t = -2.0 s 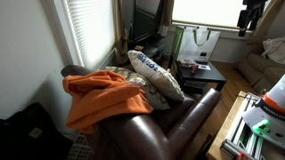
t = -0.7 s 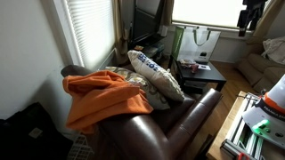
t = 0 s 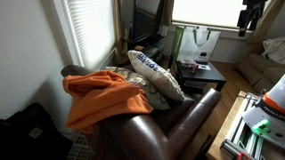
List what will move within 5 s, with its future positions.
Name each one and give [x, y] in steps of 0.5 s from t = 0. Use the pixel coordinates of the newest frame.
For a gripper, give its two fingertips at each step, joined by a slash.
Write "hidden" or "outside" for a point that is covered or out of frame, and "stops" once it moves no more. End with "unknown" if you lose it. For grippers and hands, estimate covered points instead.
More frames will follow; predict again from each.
gripper: [252, 30]/[242, 36] [246, 28]/[236, 33] [218, 22]/[209, 27] [196, 28]/[189, 33] [188, 31]/[181, 37] [160, 52]/[157, 60] [152, 55]/[151, 64] [125, 63]/[126, 73] [105, 73]/[111, 83] [105, 88]/[112, 94] [113, 93]/[117, 94]

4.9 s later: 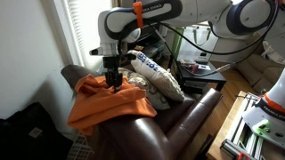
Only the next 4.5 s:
orange blanket: [108, 102] [107, 103] [107, 107] [107, 113] [116, 115] [135, 111] [153, 107] [171, 100] [172, 99] [168, 112]
gripper: [113, 92]/[118, 95] [113, 93]/[114, 94] [103, 95]/[104, 97] [102, 105]/[102, 107] [116, 103]/[115, 106] [124, 103]/[123, 106] [162, 100]/[162, 102] [188, 83]/[187, 86] [179, 79]/[178, 81] [176, 81]/[169, 89]

